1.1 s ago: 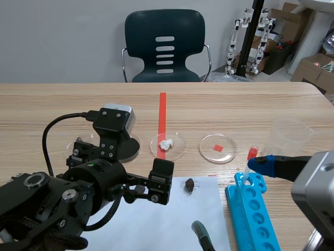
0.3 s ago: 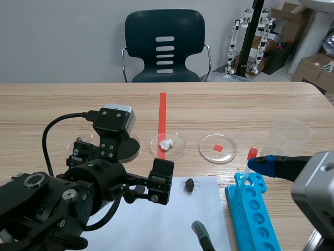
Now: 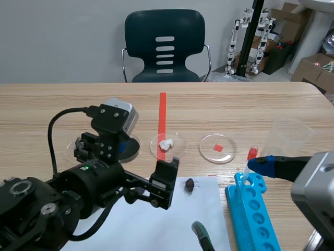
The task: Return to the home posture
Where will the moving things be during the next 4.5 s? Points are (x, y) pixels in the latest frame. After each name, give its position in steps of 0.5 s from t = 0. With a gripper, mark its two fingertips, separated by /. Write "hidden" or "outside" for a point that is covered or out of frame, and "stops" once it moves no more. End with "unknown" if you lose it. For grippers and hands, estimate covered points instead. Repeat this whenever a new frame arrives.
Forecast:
robot's left gripper: (129, 147)/(172, 161) (63, 140)/(104, 161) (40, 159)/(84, 193) (40, 159)/(87, 201) stops

